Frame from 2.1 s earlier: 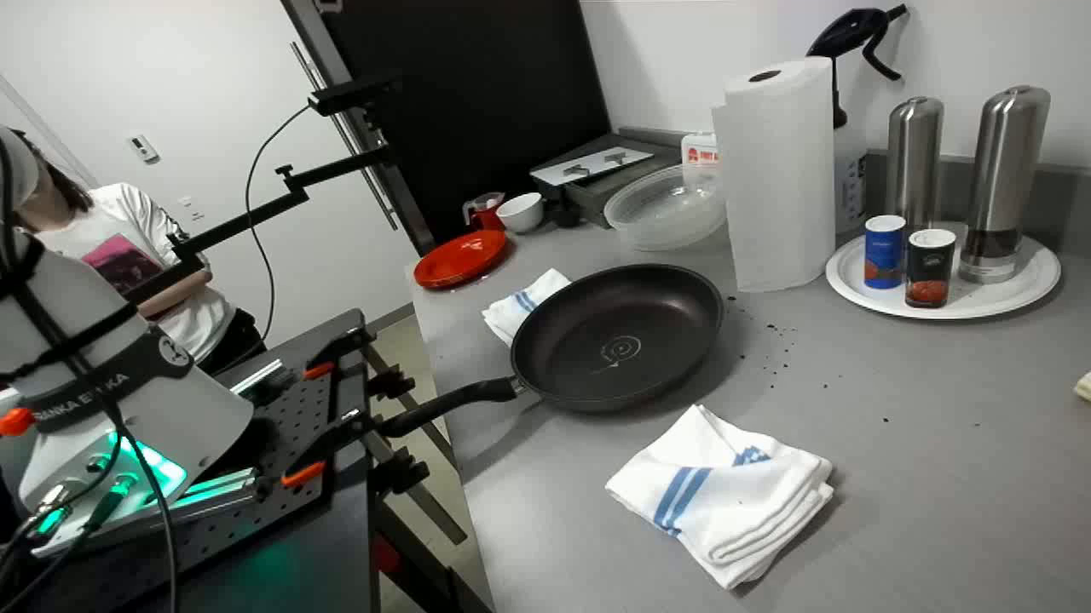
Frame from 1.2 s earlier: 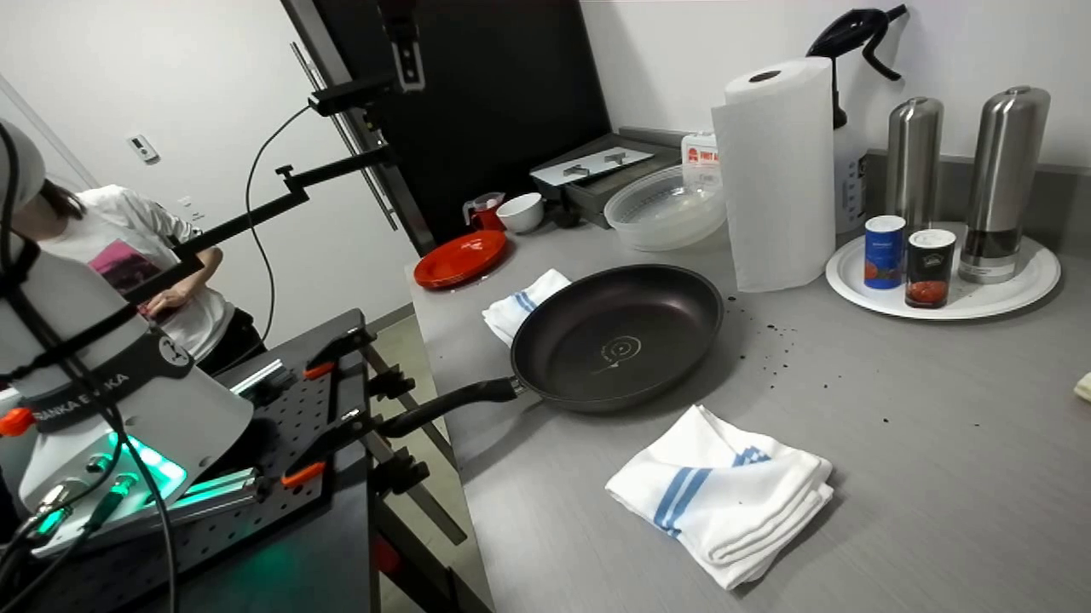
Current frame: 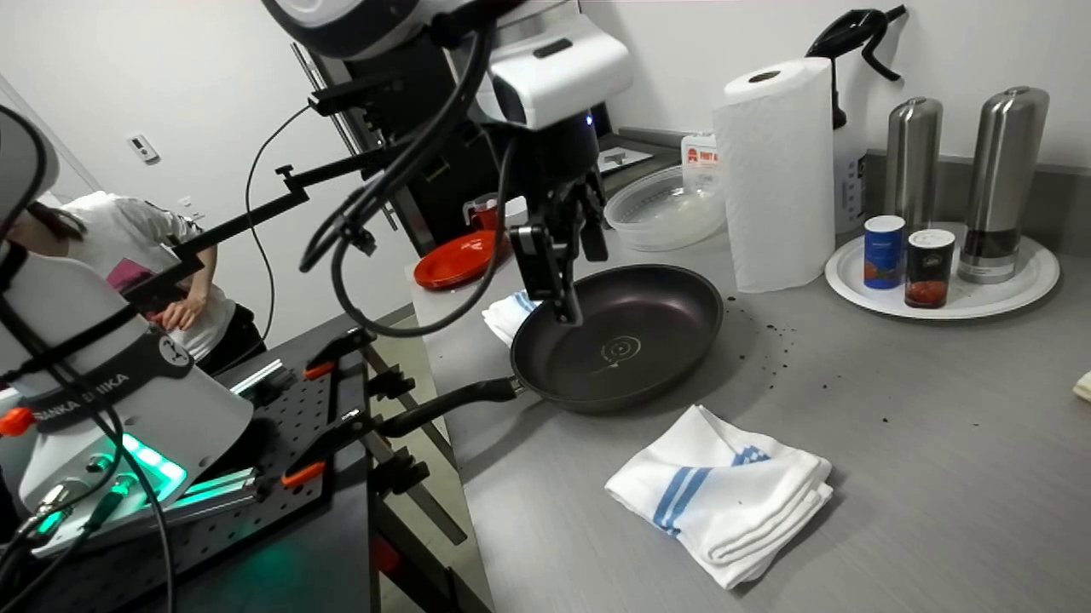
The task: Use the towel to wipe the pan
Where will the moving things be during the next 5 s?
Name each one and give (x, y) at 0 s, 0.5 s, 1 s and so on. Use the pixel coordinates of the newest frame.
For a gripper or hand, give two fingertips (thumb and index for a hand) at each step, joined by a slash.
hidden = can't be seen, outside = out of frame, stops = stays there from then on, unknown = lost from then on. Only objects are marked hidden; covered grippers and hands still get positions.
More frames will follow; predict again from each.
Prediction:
white towel with blue stripes: (723, 494) (723, 494) (723, 494) (723, 494) (723, 494) (723, 492) (724, 490) (725, 487) (725, 482) (725, 477) (727, 468)
human hand: (162, 312)/(165, 327) (173, 313)/(175, 332) (175, 316)/(178, 333) (180, 319)/(182, 335) stops
gripper: (575, 323)/(599, 264) (604, 394)/(634, 331) (633, 446)/(663, 382) (659, 491)/(689, 429) (689, 507)/(710, 452) (703, 502)/(710, 482) (703, 500)/(707, 491) (698, 502)/(710, 471) (694, 503)/(710, 464) (703, 478)/(707, 469) (703, 473)/(706, 466)

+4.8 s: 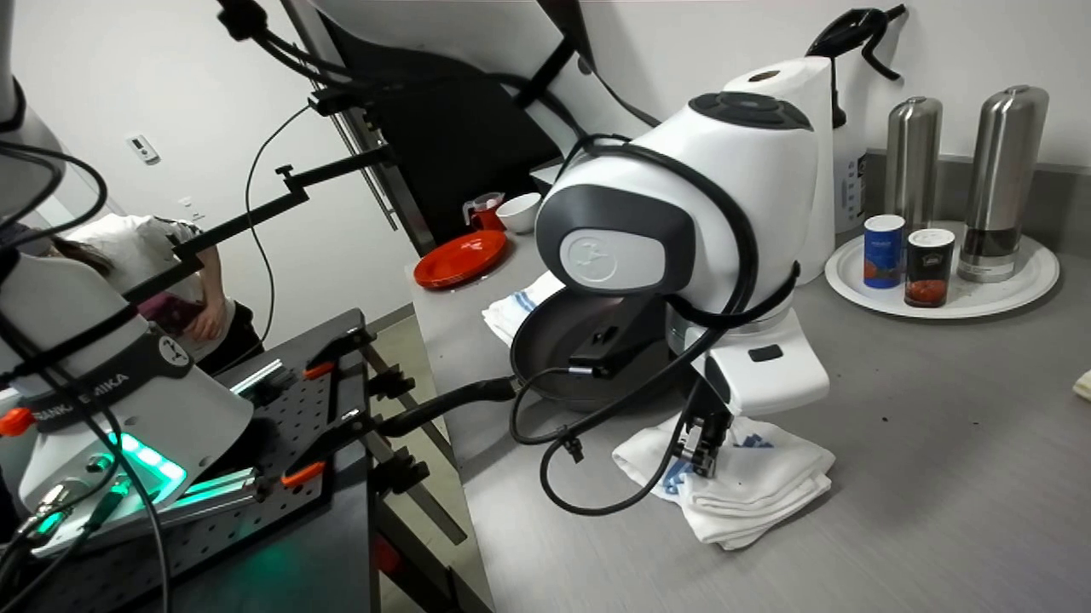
white towel with blue stripes: (726, 473) (729, 459) (726, 383) (721, 302) (684, 288) (643, 279) (622, 281) (638, 317) (665, 351) (676, 364) (673, 363)
human hand: (186, 322)/(188, 337) (184, 320)/(186, 336) (176, 311)/(180, 328) (168, 302)/(174, 321) (177, 300)/(185, 318) (188, 298)/(196, 316) (198, 300)/(208, 318) (218, 318)/(228, 332) stops
gripper: (703, 475)/(706, 468) (705, 458)/(708, 452) (734, 397)/(737, 391) (707, 305)/(709, 299) (641, 233)/(641, 229) (613, 243)/(612, 241) (622, 282)/(620, 280) (633, 320)/(632, 318) (659, 353)/(657, 350) (672, 366)/(670, 364) (669, 366)/(667, 363)

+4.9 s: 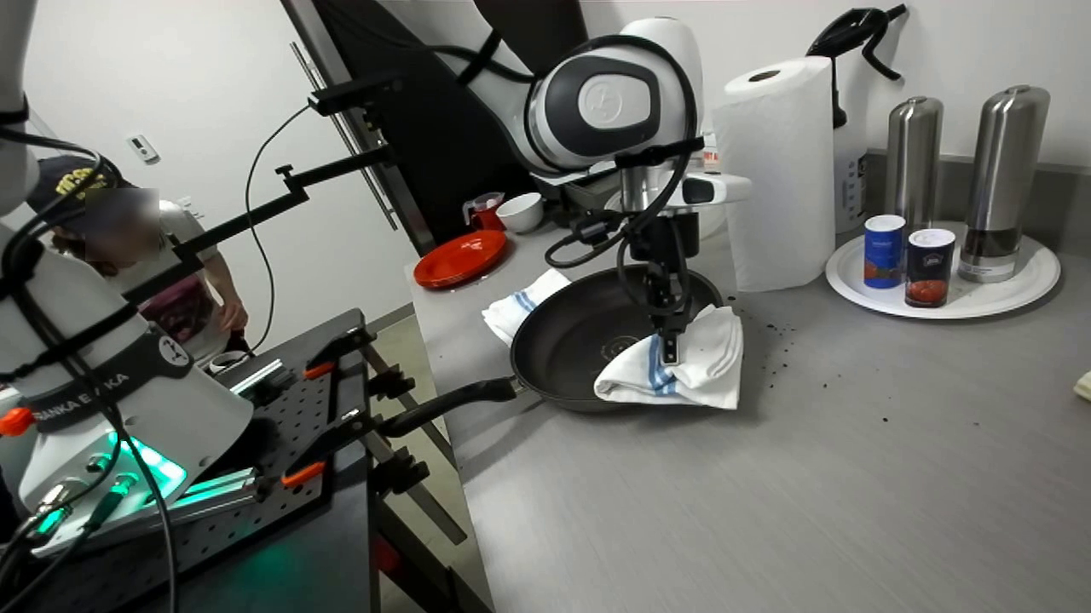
white towel with blue stripes: (675, 364) (667, 360) (655, 363) (647, 364) (643, 355) (623, 333) (605, 310) (596, 280) (604, 251) (645, 268) (699, 286)
gripper: (671, 366)/(669, 363) (664, 369)/(662, 366) (656, 384)/(654, 381) (657, 393)/(655, 391) (646, 368)/(645, 365) (624, 342)/(624, 339) (598, 316)/(599, 312) (582, 279)/(584, 275) (580, 238)/(582, 233) (612, 276)/(613, 271) (687, 281)/(687, 276)

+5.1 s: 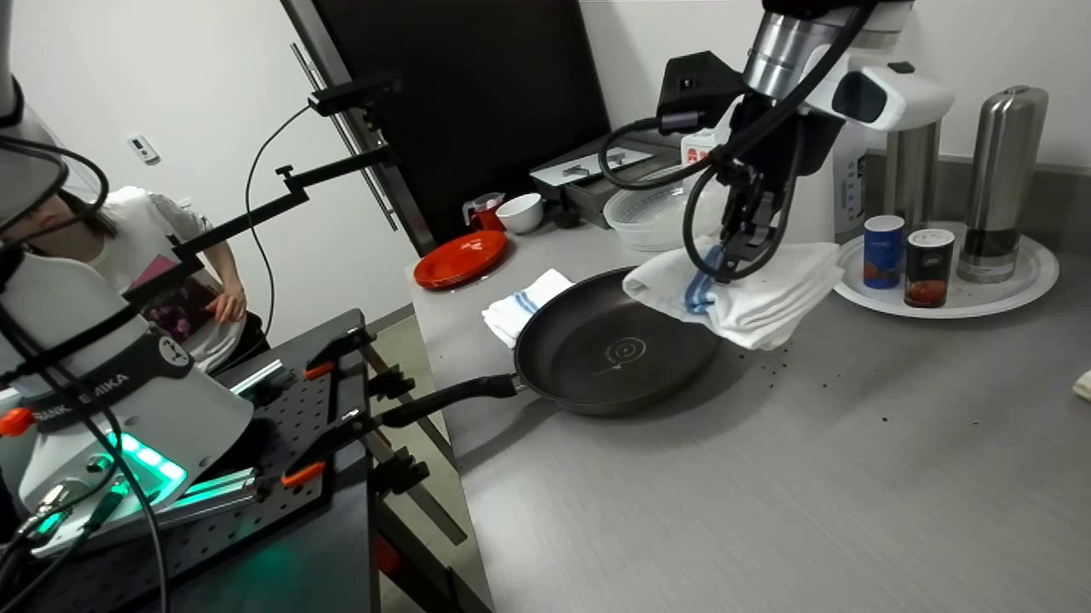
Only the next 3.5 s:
white towel with blue stripes: (736, 291) (837, 364) (813, 455) (790, 484) (781, 505) stops
human hand: (206, 306)/(216, 324) (201, 312)/(213, 325) (196, 315)/(210, 327) (191, 313)/(205, 327) (187, 314)/(200, 328) (179, 314)/(190, 328) (169, 310)/(176, 325) (160, 306)/(162, 323)
gripper: (721, 288)/(721, 282) (808, 360)/(808, 354) (779, 437)/(782, 431) (755, 464)/(760, 458) (741, 492)/(746, 485) (735, 467)/(763, 429) (701, 299)/(719, 247) (565, 188)/(574, 152)

